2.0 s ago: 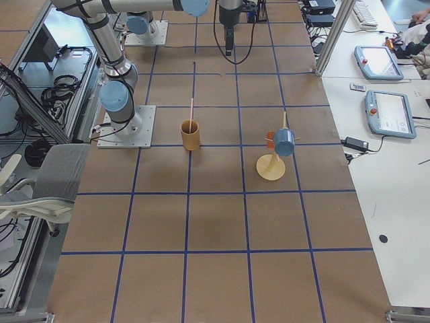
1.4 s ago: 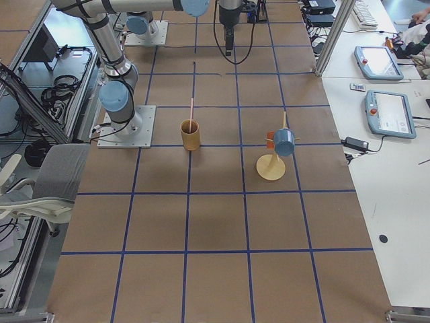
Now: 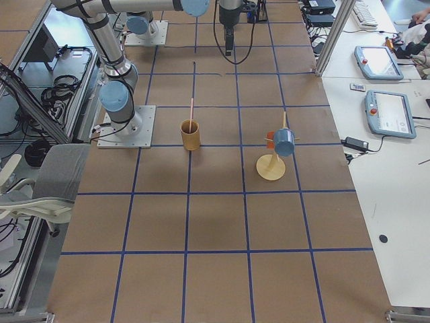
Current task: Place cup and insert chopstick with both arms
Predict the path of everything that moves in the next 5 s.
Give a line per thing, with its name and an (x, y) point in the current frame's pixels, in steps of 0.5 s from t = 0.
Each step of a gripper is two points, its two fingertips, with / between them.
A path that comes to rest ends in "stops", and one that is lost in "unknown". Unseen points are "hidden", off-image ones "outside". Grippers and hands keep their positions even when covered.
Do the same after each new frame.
light blue cup: hidden hidden hidden hidden hidden hidden hidden (244, 39) (247, 56) (249, 63) (249, 64)
robot's left gripper: outside outside outside/(225, 6) (228, 11)/(226, 19) (229, 16)/(228, 20) (230, 18)/(230, 19) (238, 22)/(237, 23) (242, 42)/(242, 42) (246, 55)/(246, 55) (248, 60)/(248, 60) (249, 56)/(249, 59)
robot's right gripper: (228, 41)/(228, 55) (228, 42)/(228, 55) (228, 42)/(228, 56) (227, 42)/(228, 56) (227, 46)/(228, 59) (224, 54)/(225, 66) (220, 66)/(221, 78) (217, 75)/(216, 88) (194, 95)/(191, 107) (190, 104)/(185, 114) (193, 102)/(188, 110)

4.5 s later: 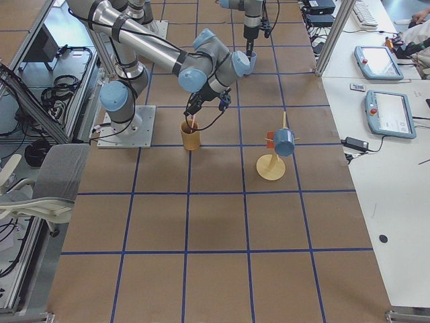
pink chopstick: (192, 123) (192, 123) (193, 123) (192, 122) (192, 120) (191, 119) (188, 115) (188, 108) (202, 88) (221, 66) (238, 46)
robot's left gripper: (248, 60)/(248, 60) (249, 56)/(249, 59) (257, 33)/(258, 39) (258, 7)/(259, 13) outside/(247, 2) outside/(242, 4) outside/(244, 3) stops
robot's right gripper: (190, 104)/(185, 115) (193, 102)/(188, 111) (193, 104)/(190, 108) (192, 105)/(190, 107) (190, 104)/(189, 105) (188, 100)/(187, 100) (184, 97)/(183, 97) (183, 87)/(182, 87) (191, 72)/(190, 72) (213, 48)/(212, 48) (235, 27)/(234, 28)

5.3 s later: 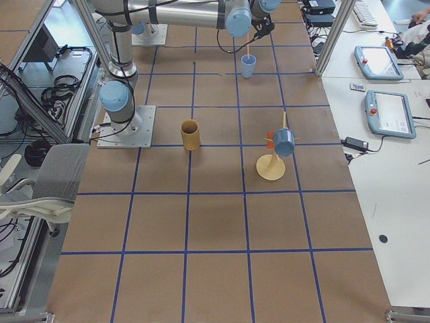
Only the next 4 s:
pink chopstick: (248, 43) (246, 49) (244, 56) (242, 61) stops
robot's right gripper: (247, 21)/(246, 22) (249, 20)/(248, 20) (248, 25)/(247, 26) (254, 22)/(242, 27) (250, 18)/(234, 28) (238, 32)/(234, 46) (224, 41)/(228, 53) (220, 45)/(224, 57) (224, 45)/(227, 59)

